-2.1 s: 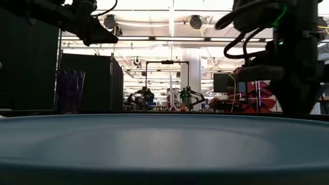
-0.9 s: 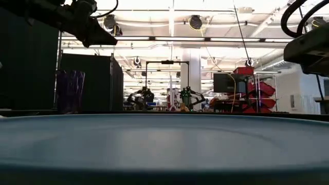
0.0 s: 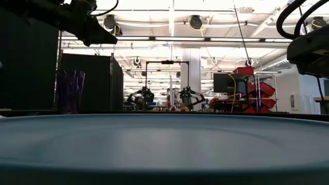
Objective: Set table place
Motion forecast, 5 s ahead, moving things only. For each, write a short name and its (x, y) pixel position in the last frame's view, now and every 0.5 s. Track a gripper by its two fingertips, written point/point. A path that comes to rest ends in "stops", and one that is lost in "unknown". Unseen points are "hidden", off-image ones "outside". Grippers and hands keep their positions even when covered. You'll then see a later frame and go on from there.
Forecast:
right gripper: outside outside (326, 78)/(328, 78) (313, 100)/(322, 101) (322, 114)/(328, 115) outside outside outside outside outside outside

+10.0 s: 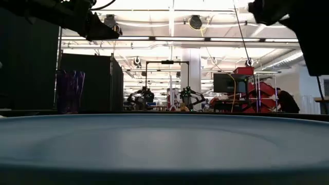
left gripper: (119, 34)/(118, 38) (122, 31)/(121, 35) (121, 23)/(120, 27) (121, 15)/(120, 18) (107, 46)/(102, 49) (93, 77)/(84, 79) (84, 87)/(74, 89) (76, 98)/(64, 98) (69, 107)/(56, 107) (69, 108)/(56, 108) (69, 110)/(56, 110)
right gripper: (311, 76)/(326, 75) (272, 70)/(280, 72) (232, 68)/(241, 72) (192, 65)/(203, 72) (170, 65)/(179, 71) (149, 65)/(156, 69) (150, 66)/(156, 71) (151, 68)/(157, 72) (152, 70)/(158, 74) (155, 73)/(160, 76) (157, 76)/(162, 79)

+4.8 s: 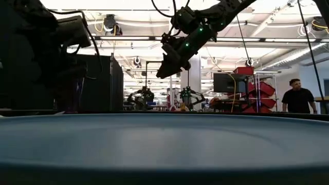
metal spoon: (61, 113) (61, 113) (61, 113) (61, 113) (61, 113) (63, 112) (75, 101) (103, 68) (139, 36) (153, 36) (165, 28)
left gripper: (69, 109)/(56, 109) (65, 111)/(51, 111) (57, 112)/(43, 112) (48, 113)/(35, 113) (45, 113)/(37, 113) (48, 112)/(44, 112) (71, 101)/(66, 102) (104, 66)/(101, 68) (142, 34)/(141, 38) (155, 35)/(153, 38) (167, 25)/(166, 28)
right gripper: (156, 76)/(162, 78) (157, 77)/(163, 79) (158, 78)/(163, 80) (158, 78)/(163, 80) (158, 78)/(163, 80) (159, 78)/(164, 81) (165, 77)/(171, 80) (185, 70)/(191, 74) (196, 53)/(202, 58) (185, 39)/(192, 46) (178, 48)/(185, 53)

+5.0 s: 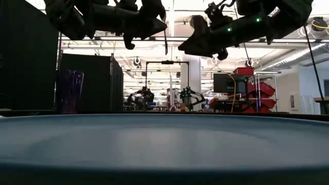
metal spoon: (165, 28) (174, 30) (180, 28) (182, 30) (184, 30) (187, 31) (187, 34) (197, 26) (225, 30) (264, 43) (303, 53)
left gripper: (167, 25)/(166, 28) (175, 28)/(174, 31) (182, 24)/(180, 27) (184, 27)/(182, 30) (186, 27)/(184, 31) (189, 28)/(188, 31) (190, 33)/(181, 42) (187, 36)/(178, 44) (164, 71)/(157, 74) (153, 77)/(147, 80) (144, 66)/(140, 73)
right gripper: (178, 48)/(185, 53) (174, 42)/(181, 48) (175, 43)/(182, 48) (176, 44)/(182, 48) (178, 46)/(181, 49) (178, 48)/(180, 50) (179, 51)/(181, 54) (192, 41)/(194, 44) (222, 45)/(224, 47) (271, 54)/(274, 57) outside

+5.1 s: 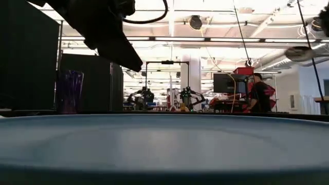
metal spoon: (311, 55) (316, 78) (320, 100) (319, 97) (314, 76) (315, 92) (316, 109) (320, 114) stops
left gripper: (142, 64)/(139, 71) (139, 58)/(136, 67) (135, 52)/(133, 63) (131, 48)/(131, 60) (127, 46)/(128, 59) (129, 52)/(128, 61) (133, 56)/(130, 60) (142, 32)/(139, 38) (143, 5)/(139, 11) (144, 2)/(139, 7) (145, 2)/(139, 7)

